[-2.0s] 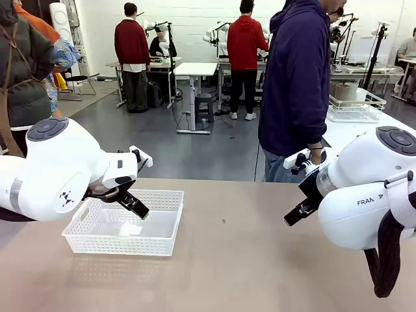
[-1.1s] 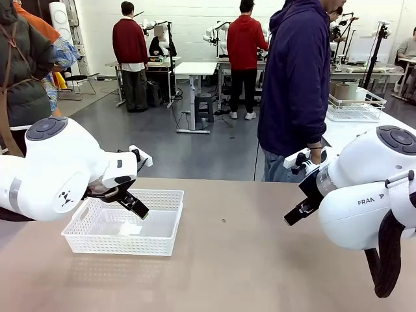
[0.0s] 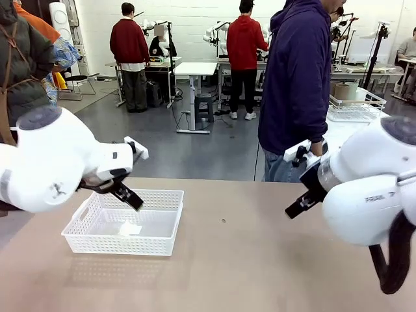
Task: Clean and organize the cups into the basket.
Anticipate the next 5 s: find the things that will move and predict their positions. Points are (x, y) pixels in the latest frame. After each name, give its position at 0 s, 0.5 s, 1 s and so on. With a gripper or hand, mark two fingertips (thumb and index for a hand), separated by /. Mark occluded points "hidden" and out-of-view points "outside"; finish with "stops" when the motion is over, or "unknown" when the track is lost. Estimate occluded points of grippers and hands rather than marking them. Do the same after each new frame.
brown cup: (346, 97) (346, 97) (346, 97) hidden (345, 81) (350, 80) (352, 78) (354, 78) (349, 79) (344, 80) (341, 83)
blue cloth: hidden hidden hidden (379, 142) (379, 141) (380, 107) (358, 87) (356, 87) (357, 97) (357, 104) (349, 97)
hand on the left: (322, 162)/(317, 170) outside outside (370, 135)/(378, 138) (378, 133)/(386, 135) (384, 85)/(387, 91) (359, 62)/(369, 66) (361, 66)/(371, 69) (362, 66)/(370, 70) (361, 66)/(366, 70) (351, 64)/(356, 67)
hand on the right: outside outside (345, 87)/(349, 92) outside (346, 77)/(344, 70) (354, 73)/(351, 68) (347, 63)/(354, 61) (349, 62)/(358, 59) (345, 66)/(352, 64) (342, 69)/(347, 68) (338, 67)/(343, 65)
robot's left gripper: (140, 210)/(119, 195) (117, 188)/(94, 170) (114, 181)/(91, 163) (117, 180)/(94, 167) (96, 141)/(87, 159) (53, 138)/(54, 168) (8, 124)/(15, 157) (2, 122)/(8, 155) stops
robot's right gripper: (311, 200)/(288, 215) (342, 180)/(315, 198) (356, 178)/(327, 199) (345, 175)/(317, 184) (378, 155)/(374, 132) outside outside outside stops

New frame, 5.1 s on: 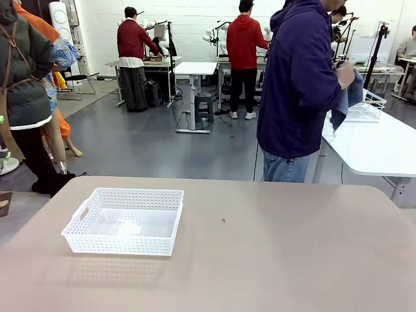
brown cup: (341, 83) (343, 90) (346, 96) (357, 165) (325, 214) (320, 220) stops
blue cloth: (347, 96) (344, 107) (341, 117) (349, 122) (349, 123) (344, 118) (332, 106) (329, 102) (334, 106) (340, 111) (347, 111)
hand on the left: (349, 63)/(354, 67) (357, 73)/(364, 77) (366, 84)/(375, 88) (365, 143)/(369, 153) (313, 176)/(346, 193) (330, 129)/(358, 144) (342, 90)/(348, 97) (338, 86)/(343, 91) (345, 87)/(350, 92) (352, 82)/(357, 88) (358, 89)/(362, 94)
hand on the right: (337, 67)/(342, 65) (343, 73)/(348, 73) (350, 79)/(355, 81) (360, 93)/(364, 94) (360, 97)/(362, 93) (355, 90)/(356, 84) (341, 81)/(344, 76) (337, 80)/(341, 76) (342, 81)/(346, 78) (344, 79)/(349, 78) (341, 79)/(345, 81)
robot's left gripper: (2, 123)/(9, 156) (2, 123)/(9, 156) (2, 123)/(9, 156) (2, 123)/(9, 156) (2, 123)/(9, 156) (2, 123)/(9, 156) (28, 138)/(19, 161) (57, 154)/(35, 164) (70, 188)/(43, 189) (71, 196)/(44, 197) (71, 197)/(44, 198)
robot's right gripper: outside outside outside outside outside outside outside outside (414, 214)/outside stops

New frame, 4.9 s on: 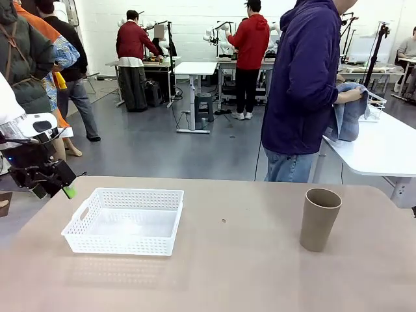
blue cloth: (346, 111) (347, 111) (357, 101) (361, 94) (361, 90) (363, 86) (362, 86) (360, 81) (361, 84) (359, 88) (358, 88)
hand on the left: (358, 90)/(362, 95) (357, 87)/(360, 92) (359, 76)/(368, 83) (358, 71)/(368, 78) (354, 70)/(364, 74) (350, 72)/(364, 78) (351, 70)/(363, 79) (350, 65)/(359, 74) (349, 67)/(359, 76) (349, 71)/(359, 80) (347, 72)/(357, 81)
hand on the right: (341, 79)/(345, 81) outside (346, 73)/(354, 71) (345, 73)/(352, 70) (343, 72)/(350, 69) (339, 73)/(345, 69) outside outside outside outside outside
robot's left gripper: (70, 197)/(44, 197) (83, 203)/(57, 202) (89, 215)/(62, 211) (89, 212)/(62, 209) (89, 212)/(62, 209) (89, 213)/(62, 209) (88, 217)/(61, 214) (89, 222)/(62, 219) (89, 224)/(62, 221) (88, 228)/(61, 224) (90, 231)/(63, 227)
robot's right gripper: (415, 213)/outside (388, 220)/(403, 235) (364, 235)/(381, 255) (349, 220)/(353, 239) (343, 216)/(345, 234) (343, 216)/(345, 233) (339, 211)/(345, 232) (333, 214)/(339, 234) (321, 216)/(326, 236) (313, 217)/(319, 237) (304, 219)/(310, 239)

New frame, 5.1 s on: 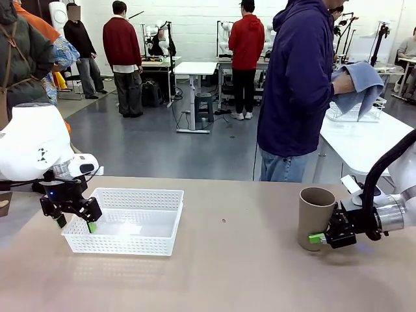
white plastic basket: (126, 222) (127, 223) (129, 223) (130, 226) (135, 223) (155, 217) (187, 213) (209, 212) (213, 211) stops
brown cup: (315, 219) (314, 219) (314, 219) (314, 218) (322, 206) (344, 171) (370, 129) (372, 128) (372, 128) (349, 130) (292, 137)
robot's left gripper: (91, 231)/(63, 227) (82, 233)/(76, 232) (81, 233)/(74, 232) (78, 233)/(76, 233) (81, 232)/(79, 232) (106, 229)/(105, 229) (140, 224)/(138, 224) (164, 219)/(163, 219) stops
robot's right gripper: (303, 219)/(310, 239) (300, 221)/(306, 238) (300, 225)/(303, 235) (301, 221)/(306, 238) (306, 213)/(310, 230) (332, 168)/(334, 184) (352, 136)/(353, 149) (353, 136)/(354, 148) (353, 136)/(354, 148) (346, 138)/(347, 152) (287, 144)/(288, 158)

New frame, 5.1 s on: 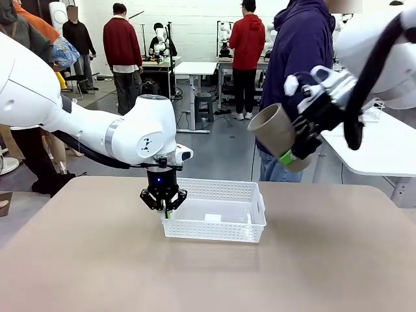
brown cup: (280, 138) (259, 157) (242, 172) (241, 173) (236, 180) (226, 188) (226, 201) (229, 207) (231, 209) (230, 216) (230, 218)
blue cloth: hidden hidden (358, 98) (351, 100) (346, 103) (342, 103) hidden (348, 94) stops
robot's right gripper: (280, 149)/(281, 163) (247, 175)/(251, 189) (245, 180)/(248, 194) (244, 180)/(248, 194) (239, 188)/(241, 203) (230, 194)/(232, 209) (230, 208)/(232, 223) (234, 214)/(235, 228) (237, 216)/(238, 230) (235, 219)/(236, 233) (233, 220)/(235, 235)

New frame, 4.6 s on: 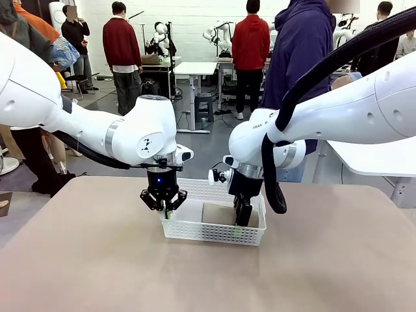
brown cup: (229, 218) (230, 218) (230, 216) (230, 214) (231, 209) (231, 204) stops
brown cup: hidden hidden hidden hidden hidden hidden (337, 83) (338, 92) (334, 151) (324, 206) (320, 219)
blue cloth: (348, 96) (348, 96) (347, 98) hidden (347, 99) (353, 97) (349, 102) (348, 109) (348, 113) (348, 114) (346, 110)
hand on the left: (346, 76)/(354, 82) (346, 75)/(353, 81) outside outside (347, 78)/(352, 85) (358, 80)/(363, 89) (353, 77)/(358, 85) (354, 81)/(361, 88) (350, 130)/(346, 137) (312, 170)/(332, 180) (328, 126)/(352, 136)
hand on the right: outside outside outside outside outside outside outside outside (355, 90)/(349, 99) (355, 90)/(349, 99) (348, 84)/(347, 92)
robot's right gripper: (235, 220)/(236, 234) (233, 219)/(235, 234) (236, 202)/(237, 218) (252, 174)/(254, 194) (304, 156)/(309, 180) (353, 175)/(364, 200) (373, 196)/(383, 219) (375, 199)/(384, 221) stops

